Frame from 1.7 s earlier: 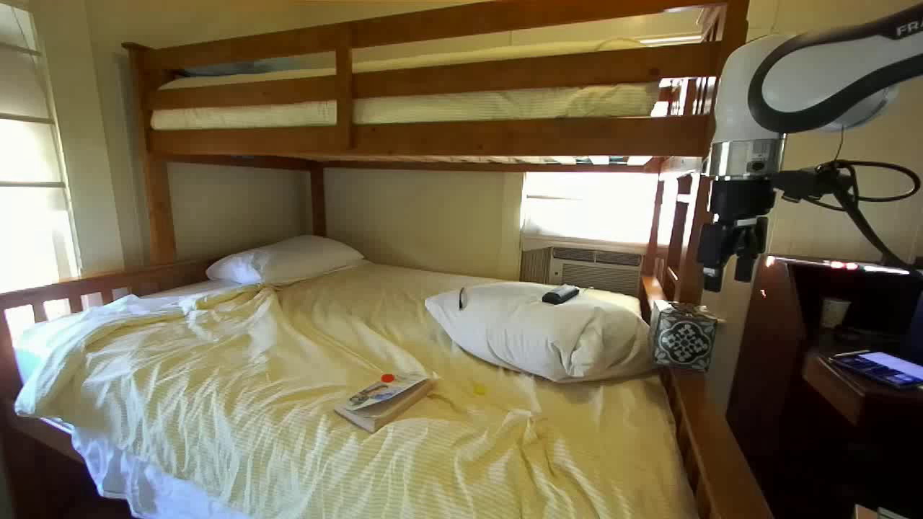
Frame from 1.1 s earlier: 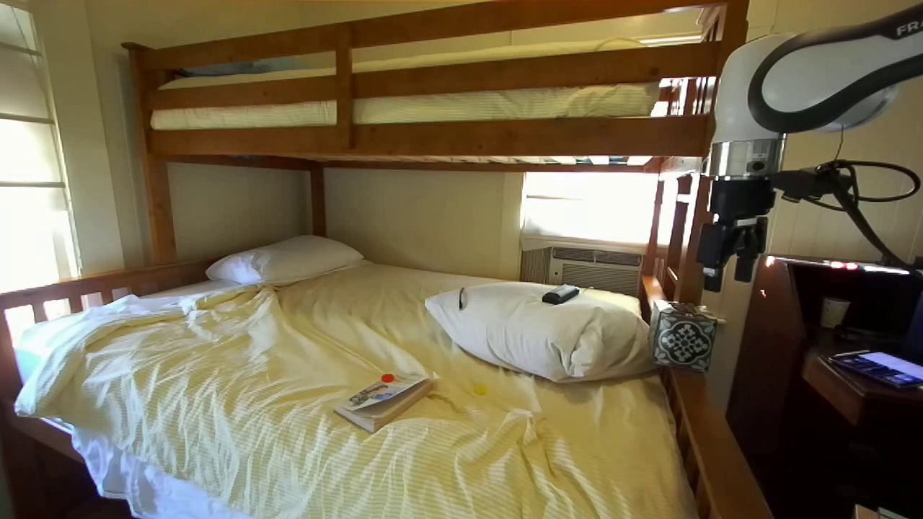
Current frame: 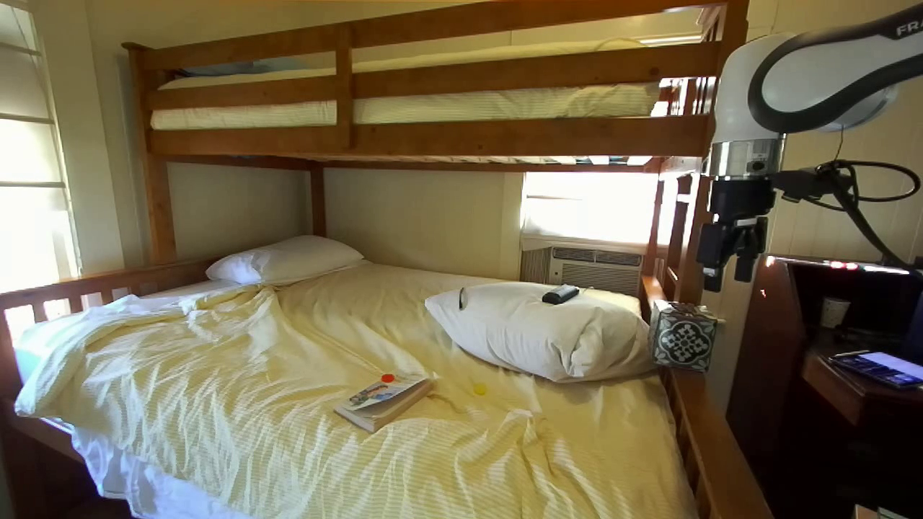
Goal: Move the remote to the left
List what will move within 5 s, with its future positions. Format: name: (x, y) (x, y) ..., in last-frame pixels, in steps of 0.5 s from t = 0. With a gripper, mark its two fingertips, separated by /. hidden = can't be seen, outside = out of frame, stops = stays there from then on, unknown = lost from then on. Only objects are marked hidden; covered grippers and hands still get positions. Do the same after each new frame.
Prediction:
gripper: (742, 280)/(713, 290) (686, 249)/(647, 251) (635, 205)/(595, 203) (638, 201)/(598, 198) (621, 189)/(583, 184) (601, 172)/(565, 172) (576, 208)/(541, 209) (576, 210)/(542, 211) (556, 273)/(523, 271) (563, 289)/(531, 287) (557, 286)/(529, 278)

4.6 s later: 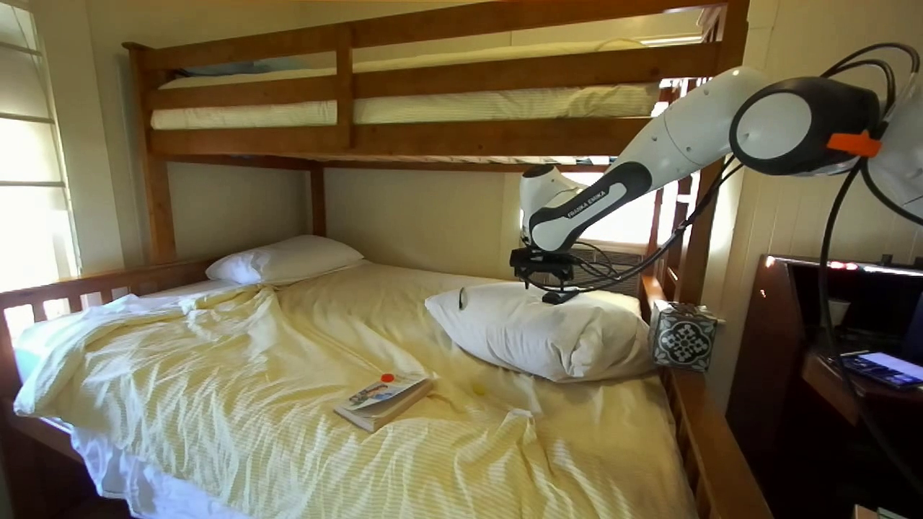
black remote control: (560, 294) (560, 294) (560, 294) (560, 294) (560, 294) (554, 292) (528, 281) (501, 270) (498, 278) (484, 301) (457, 332)
gripper: (562, 289)/(530, 287) (557, 288)/(529, 278) (566, 295)/(541, 285) (564, 296)/(539, 288) (569, 297)/(544, 291) (566, 300)/(549, 296) (545, 281)/(528, 276) (510, 270)/(490, 268) (514, 283)/(493, 284) (510, 291)/(489, 294) (465, 348)/(443, 353)

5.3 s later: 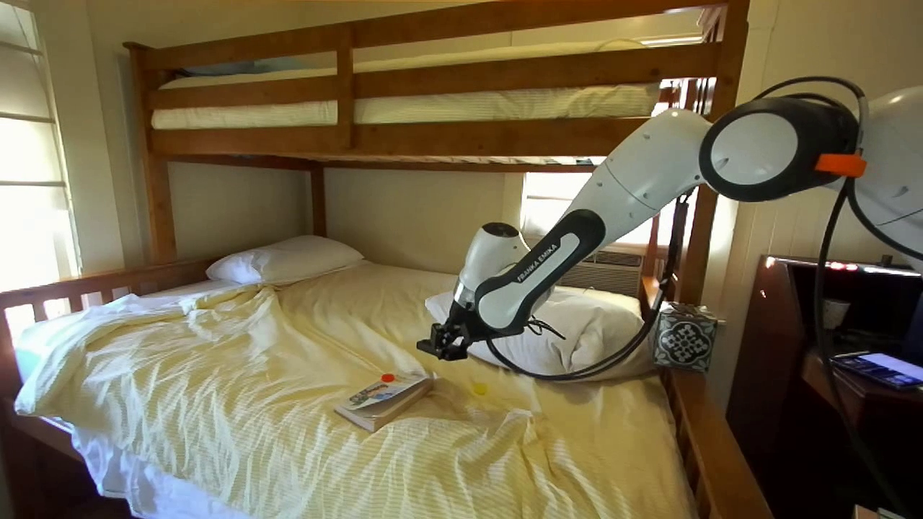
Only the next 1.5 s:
black remote control: (440, 349) (442, 346) (445, 346) (447, 366)

